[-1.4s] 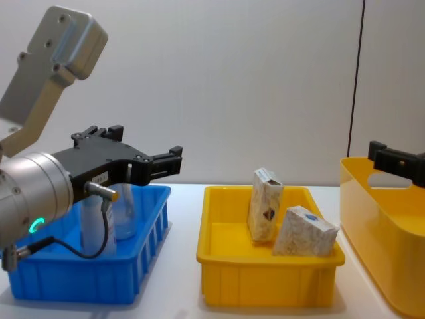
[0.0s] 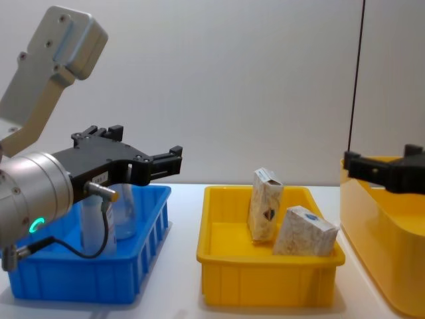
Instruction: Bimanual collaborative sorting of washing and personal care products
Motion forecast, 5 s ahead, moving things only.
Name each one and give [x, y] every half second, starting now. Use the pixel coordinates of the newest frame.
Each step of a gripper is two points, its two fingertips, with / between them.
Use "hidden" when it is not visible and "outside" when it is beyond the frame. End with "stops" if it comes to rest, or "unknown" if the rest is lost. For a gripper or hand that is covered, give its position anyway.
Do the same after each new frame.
beige patterned carton: [303, 241] [303, 241] [303, 241] [303, 241] [301, 241] [303, 239] [306, 227] [311, 190] [337, 140] [390, 131] [422, 125]
right gripper: [348, 159]/[409, 152] [323, 185]/[374, 178] [298, 210]/[339, 204] [280, 224]/[317, 217] [288, 228]/[310, 222] [296, 226]/[311, 221] [301, 210]/[316, 205] [306, 168]/[323, 163] [322, 118]/[341, 114] outside outside

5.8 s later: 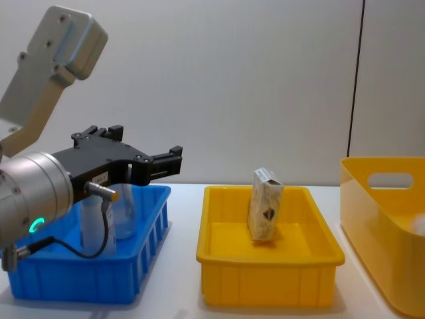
left gripper: [117, 132]/[177, 154] [117, 132]/[177, 154] [117, 132]/[177, 154] [108, 134]/[169, 155] [71, 151]/[135, 168] [53, 168]/[117, 184] [57, 176]/[119, 190] [66, 177]/[126, 190] [69, 185]/[124, 199] [71, 193]/[122, 209] [85, 205]/[116, 213]
right gripper: outside [422, 134]/[424, 132] [400, 126]/[424, 124] [392, 122]/[424, 121] [390, 121]/[424, 120] stops

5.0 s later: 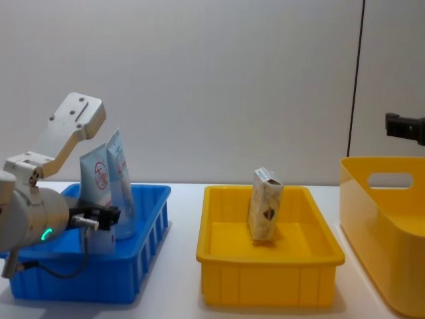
blue and white cleanser tube: [96, 207] [96, 207] [100, 190] [106, 148] [118, 122] [140, 109] [167, 101] [198, 94] [228, 95] [253, 105] [267, 108]
left gripper: [85, 205]/[116, 213] [90, 207]/[112, 214] [92, 184]/[114, 190] [97, 146]/[120, 151] [110, 122]/[133, 127] [134, 110]/[157, 117] [163, 102]/[187, 110] [194, 97]/[219, 106] [224, 100]/[250, 111] [251, 111]/[277, 124] [265, 113]/[290, 125]

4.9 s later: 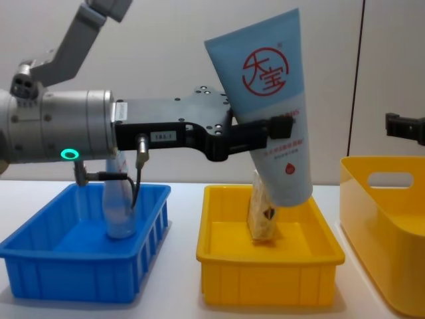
left gripper: [266, 114]/[290, 126] [263, 110]/[287, 121] [261, 107]/[285, 119] stops
right gripper: [388, 121]/[424, 120] [388, 121]/[424, 120] [388, 121]/[424, 120] [376, 126]/[424, 120] [354, 138]/[408, 127] [332, 152]/[388, 136] [309, 165]/[367, 144] [293, 172]/[348, 148] [271, 177]/[322, 149] [258, 177]/[301, 149] [248, 175]/[282, 150]

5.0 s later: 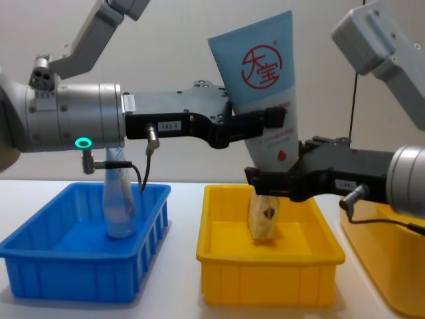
blue and white cleanser tube: [262, 102] [263, 101] [269, 97] [285, 89] [334, 83] [382, 78] [412, 74] hidden [423, 120] [417, 218] [413, 225]
left gripper: [261, 106]/[284, 118] [262, 104]/[284, 118] [266, 96]/[289, 124] [264, 92]/[292, 130] stops
right gripper: [248, 175]/[282, 150] [246, 168]/[267, 150] [245, 162]/[265, 146] [259, 155]/[279, 141] [308, 147]/[329, 136] [356, 140]/[378, 131] [386, 135]/[407, 128] outside [422, 165]/[424, 158] [421, 160]/[424, 150] [424, 154]/[424, 146]

